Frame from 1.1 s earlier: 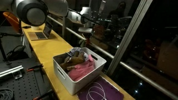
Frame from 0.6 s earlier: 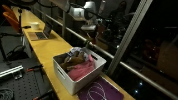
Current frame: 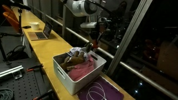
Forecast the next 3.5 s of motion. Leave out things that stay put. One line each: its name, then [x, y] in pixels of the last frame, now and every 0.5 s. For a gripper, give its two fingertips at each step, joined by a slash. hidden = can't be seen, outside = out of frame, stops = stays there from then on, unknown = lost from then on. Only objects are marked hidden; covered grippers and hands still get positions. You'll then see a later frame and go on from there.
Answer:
red plush vegetable with green leaves: [93, 45] [86, 51] [78, 56] [70, 60] [64, 62] stops
gripper: [97, 45]/[95, 44] [92, 51]/[90, 50] [80, 58]/[79, 57] [69, 61]/[67, 60] [70, 60]/[64, 57] [69, 56]/[62, 51] [70, 37]/[63, 33] [73, 27]/[66, 23]

